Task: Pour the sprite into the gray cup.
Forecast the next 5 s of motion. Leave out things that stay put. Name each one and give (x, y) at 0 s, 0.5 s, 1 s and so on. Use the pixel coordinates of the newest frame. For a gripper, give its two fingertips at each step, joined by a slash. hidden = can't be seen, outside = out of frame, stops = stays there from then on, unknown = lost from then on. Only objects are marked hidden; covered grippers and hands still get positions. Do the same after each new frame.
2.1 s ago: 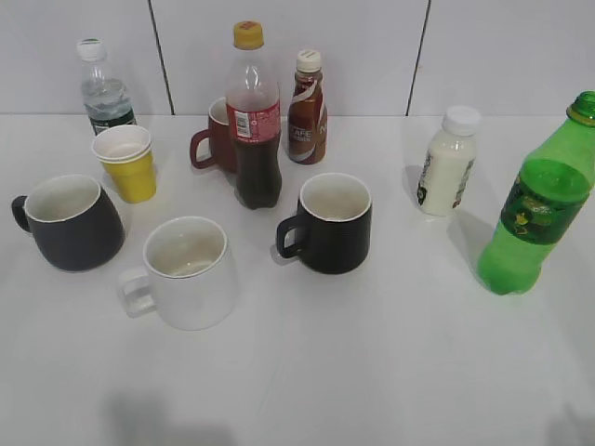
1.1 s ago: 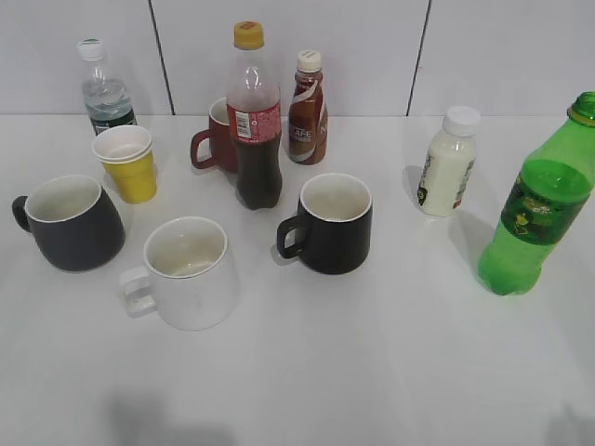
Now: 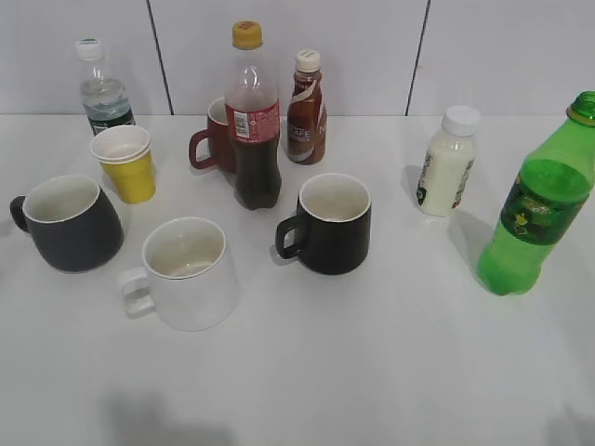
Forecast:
dark gray mug: (72, 222) (72, 222) (72, 222) (80, 220) (89, 217) (98, 215) (110, 221) (116, 224) (116, 224) (117, 224) (123, 224)
robot's left gripper: outside outside outside/(11, 213) (30, 196)/(54, 209) (46, 180)/(65, 190) (67, 184)/(67, 184) (67, 204)/(67, 204) (55, 219)/(68, 226) (48, 196)/(68, 206) (61, 215)/(79, 224) (81, 197)/(99, 208)

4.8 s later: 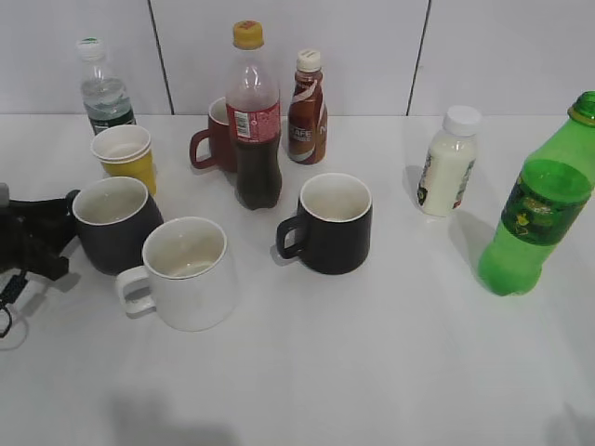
dark gray mug: (117, 224) (137, 224) (113, 224) (80, 234) (64, 204) (86, 188) (121, 180) (217, 222) (255, 253) (257, 251) (258, 249)
green Sprite bottle: (541, 200) (541, 200) (541, 200) (541, 200) (540, 199) (526, 195) (506, 179) (448, 106) (381, 101) (368, 118) (366, 111)
robot's left gripper: (68, 207)/(86, 217) (116, 196)/(119, 198) (81, 195)/(85, 197) (39, 215)/(44, 217) (14, 184)/(19, 185) (16, 139)/(22, 140) (66, 141)/(72, 143) (175, 172)/(179, 176) (214, 195)/(218, 199) (216, 191)/(220, 195) (216, 190)/(220, 194)
robot's right gripper: outside outside outside outside (532, 221)/outside (486, 201)/(543, 199) (466, 207)/(500, 196) (423, 146)/(453, 111) (381, 125)/(394, 79) (374, 122)/(379, 76) (376, 116)/(379, 70)

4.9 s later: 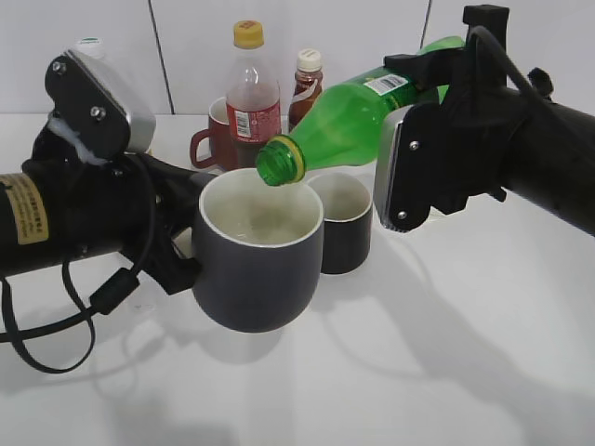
dark gray mug: (258, 249) (258, 249) (258, 249) (238, 195) (100, 130) (55, 153) (71, 191) (79, 215) (81, 220) stops
green Sprite bottle: (366, 111) (366, 111) (369, 110) (409, 62) (521, 104) (563, 136) (559, 133) (557, 131) (556, 131) (553, 142) (552, 151)
robot's left gripper: (216, 190)/(220, 194) (216, 190)/(220, 194) (217, 190)/(221, 194) (203, 158)/(208, 162) outside (5, 138)/(10, 139) (30, 197)/(35, 197) (32, 206)/(37, 206) (23, 227)/(40, 229) (12, 239)/(39, 242) (22, 239)/(52, 245)
robot's right gripper: (376, 116)/(379, 70) (377, 115)/(381, 70) (380, 115)/(386, 69) (379, 114)/(409, 76) (486, 143)/(527, 134) (517, 147)/(558, 145) (512, 144)/(552, 141) (511, 143)/(551, 140) (509, 143)/(548, 140) (511, 154)/(550, 154) (512, 157)/(550, 158)

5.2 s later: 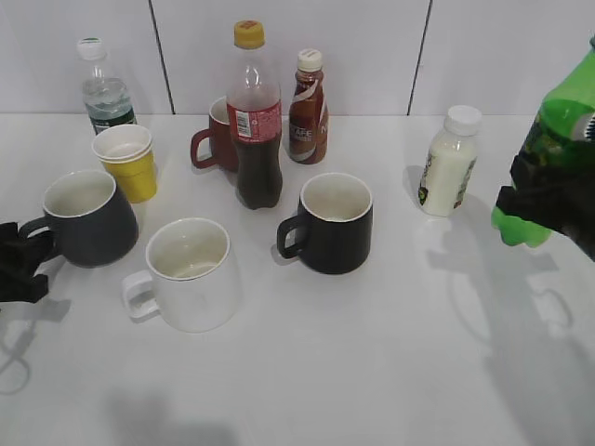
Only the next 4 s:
green Sprite bottle: (552, 151) (536, 180) (531, 183) stops
robot's left gripper: (16, 232)/(47, 238) (3, 210)/(36, 218) outside/(20, 185) outside outside stops
robot's right gripper: (509, 165)/(547, 165) (490, 200)/(526, 200) (481, 187)/(534, 184) (526, 2)/outside outside outside outside stops

